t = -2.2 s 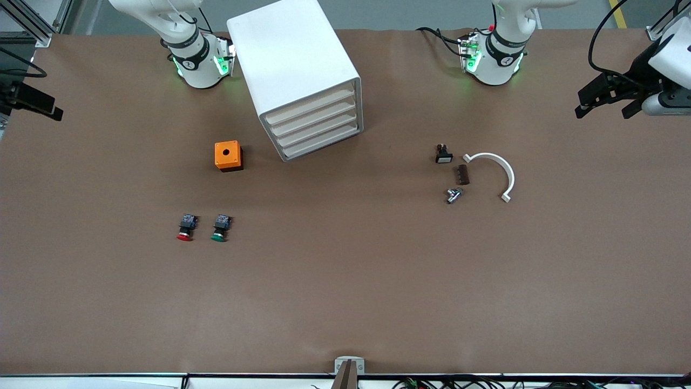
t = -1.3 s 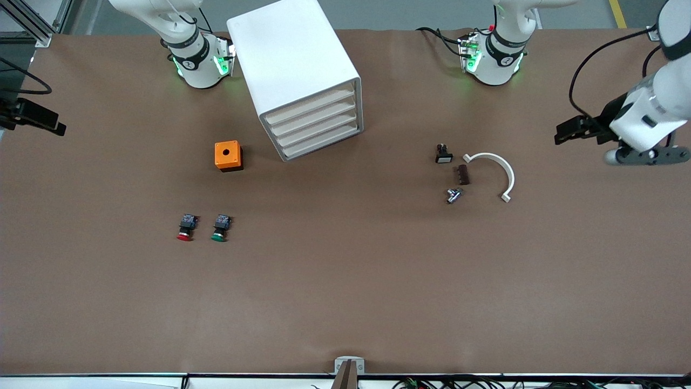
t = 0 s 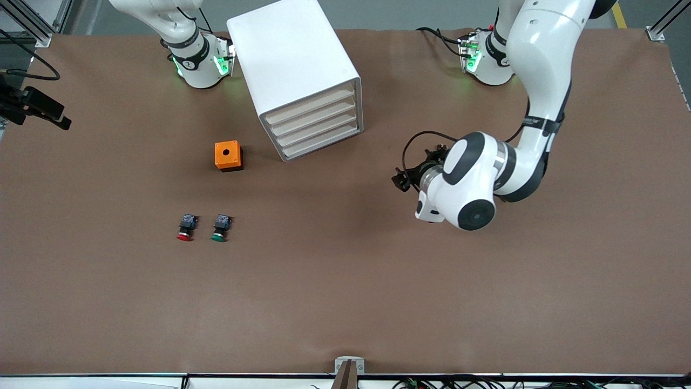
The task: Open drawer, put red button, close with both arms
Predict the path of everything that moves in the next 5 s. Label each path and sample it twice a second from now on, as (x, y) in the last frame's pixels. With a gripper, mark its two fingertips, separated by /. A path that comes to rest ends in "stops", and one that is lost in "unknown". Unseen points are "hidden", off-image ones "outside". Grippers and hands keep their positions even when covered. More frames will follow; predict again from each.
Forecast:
red push button: (187, 227) (187, 227) (187, 227) (187, 227) (187, 227) (187, 227) (187, 227) (188, 226) (198, 217) (215, 205) (273, 174)
white cabinet drawer: (299, 80) (299, 80) (299, 80) (299, 80) (299, 80) (299, 80) (300, 81) (305, 95) (314, 114) (321, 131) (321, 131)
robot's left gripper: (397, 168)/(423, 150) (370, 165)/(384, 138) (350, 152)/(353, 128) (339, 136)/(340, 121) (332, 117)/(332, 104) (332, 105)/(332, 98) (332, 101)/(332, 99) (338, 112)/(338, 109) (351, 131)/(351, 128) (357, 141)/(357, 137) (358, 155)/(360, 136)
robot's right gripper: (25, 121)/(67, 126) (39, 134)/(82, 137) (78, 171)/(115, 175) (115, 202)/(147, 207) (159, 216)/(187, 222) (166, 221)/(192, 228) (168, 221)/(194, 228) (174, 220)/(195, 226) (181, 216)/(192, 219) (219, 192)/(230, 199) (281, 161)/(291, 171)

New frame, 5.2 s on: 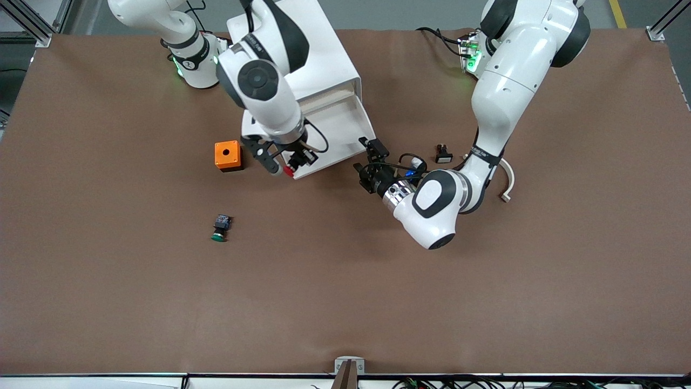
red push button: (296, 162) (320, 146) (327, 143) (328, 142) (328, 142) (328, 142) (328, 142) (323, 133) (315, 118) hidden hidden
white cabinet drawer: (321, 131) (321, 131) (321, 131) (321, 131) (321, 131) (321, 131) (321, 131) (316, 122) (310, 106) (305, 95) (301, 84)
robot's left gripper: (355, 161)/(360, 138) (360, 181)/(374, 154) (368, 187)/(392, 162) (373, 205)/(399, 183) (361, 208)/(384, 188) (350, 189)/(374, 172) (336, 172)/(362, 157) (328, 161)/(354, 147) (315, 144)/(342, 132) (310, 134)/(337, 124) (306, 128)/(333, 118)
robot's right gripper: (300, 150)/(309, 160) (329, 136)/(336, 146) (334, 130)/(341, 143) (315, 131)/(335, 153) (241, 147)/(270, 167) (165, 162)/(200, 173) (85, 166)/(125, 169) (73, 166)/(112, 167) (72, 167)/(112, 167) (43, 159)/(85, 161) (27, 140)/(71, 141)

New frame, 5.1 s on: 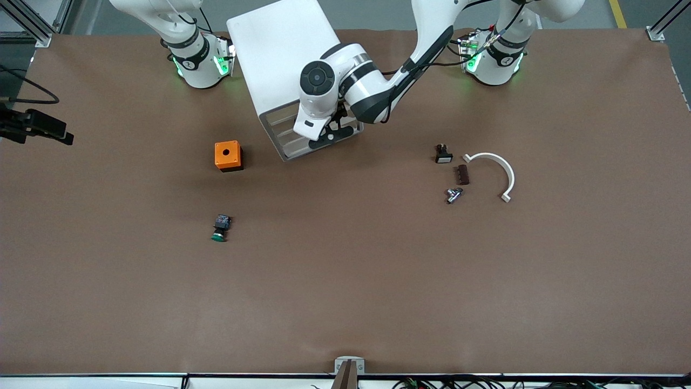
robot's left gripper: (306, 128)/(333, 118) (308, 132)/(334, 121) (329, 166)/(355, 150) (366, 200)/(389, 179) (401, 217)/(425, 196) (482, 182)/(517, 173) (532, 149)/(570, 144) (546, 143)/(585, 140) (552, 139)/(591, 137) (575, 140)/(617, 138) (583, 135)/(627, 132)
robot's right gripper: (27, 139)/(71, 140) (29, 125)/(71, 126) (26, 124)/(68, 125) (27, 124)/(69, 124) (27, 123)/(71, 123) stops

